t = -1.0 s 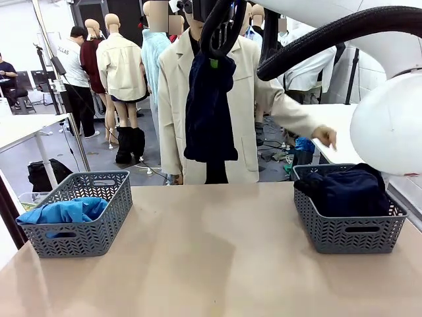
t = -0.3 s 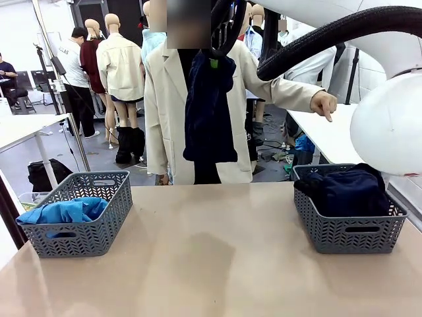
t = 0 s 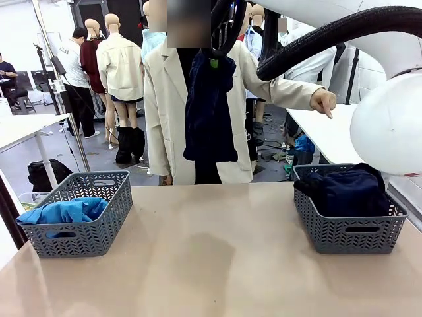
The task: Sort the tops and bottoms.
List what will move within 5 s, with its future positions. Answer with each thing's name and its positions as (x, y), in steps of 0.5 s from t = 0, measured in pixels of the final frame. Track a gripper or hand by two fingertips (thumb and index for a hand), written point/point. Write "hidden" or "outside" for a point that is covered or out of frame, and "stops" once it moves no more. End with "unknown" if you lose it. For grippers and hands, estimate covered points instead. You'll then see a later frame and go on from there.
navy blue garment: (210, 110) (211, 111) (236, 92) (285, 69) (339, 61) (359, 65) (360, 83) (364, 109) (351, 136) (342, 162) (346, 175)
hand on the left: (169, 186)/(166, 191) (171, 186)/(167, 191) (174, 186)/(169, 192) (176, 186)/(171, 192) stops
robot's right gripper: (218, 65)/(215, 67) (218, 65)/(215, 67) (239, 48)/(237, 51) outside outside outside outside (401, 41)/(397, 44) (377, 94)/(373, 96) (365, 141)/(362, 142) (376, 172)/(372, 173)

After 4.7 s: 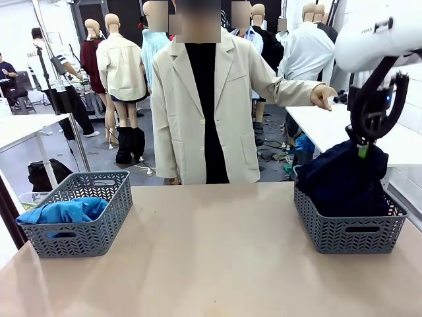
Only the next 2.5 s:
navy blue garment: (344, 172) (347, 177) (350, 181) (353, 186) stops
robot's right gripper: (368, 158)/(365, 159) (377, 171)/(371, 172) (377, 138)/(357, 144) (383, 95)/(354, 105) (380, 88)/(352, 98) (381, 87)/(353, 97)

